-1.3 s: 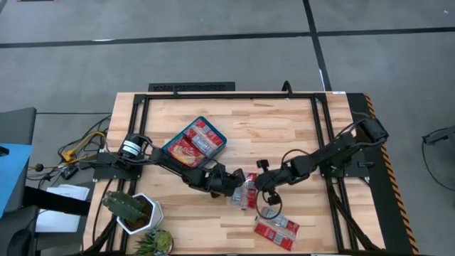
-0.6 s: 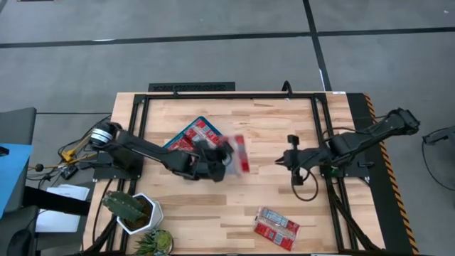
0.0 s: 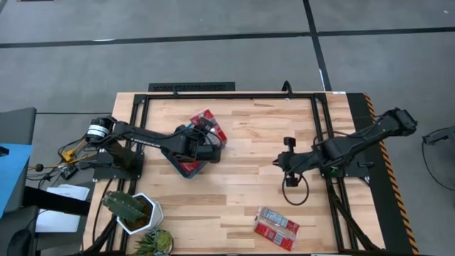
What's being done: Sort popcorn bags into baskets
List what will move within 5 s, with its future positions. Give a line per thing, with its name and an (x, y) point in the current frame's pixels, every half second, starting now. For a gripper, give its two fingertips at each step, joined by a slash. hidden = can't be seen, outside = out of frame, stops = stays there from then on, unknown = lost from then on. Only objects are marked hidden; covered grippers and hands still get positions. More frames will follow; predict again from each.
red popcorn bag: (277, 228) (277, 228) (277, 228) (277, 228) (276, 228) (271, 230) (256, 224) (248, 214) (247, 209) (247, 208) (238, 199)
robot's left gripper: (205, 126)/(205, 126) (202, 127)/(203, 127) (201, 129)/(204, 126) (232, 160)/(238, 160) (231, 179)/(237, 180) (222, 187)/(229, 188) (227, 202)/(234, 203) (230, 208)/(240, 209) (230, 207)/(236, 208) (236, 208)/(236, 208) (231, 196)/(231, 196)
robot's right gripper: (273, 164)/(273, 162) (272, 164)/(272, 162) (273, 166)/(273, 164) (280, 197)/(280, 195) (283, 222)/(282, 220) (281, 230)/(280, 228) (264, 219)/(264, 218) (254, 209)/(254, 208) (251, 205)/(250, 203) (265, 203)/(265, 201) (277, 189)/(276, 187)

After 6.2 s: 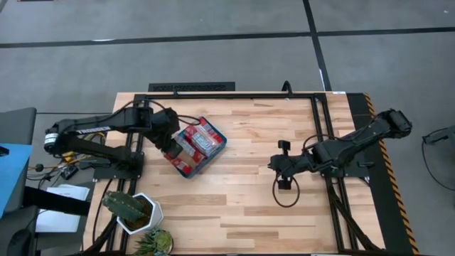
robot's left gripper: (177, 149)/(177, 149) (176, 141)/(179, 143) (168, 129)/(177, 135) (186, 105)/(193, 115) (191, 136)/(194, 147) (171, 135)/(173, 144) (176, 153)/(176, 161) stops
robot's right gripper: (268, 166)/(268, 165) (268, 166)/(268, 165) (269, 166)/(269, 164) (283, 153)/(283, 151) (313, 129)/(313, 128) (303, 134)/(303, 133) (287, 148)/(287, 147) stops

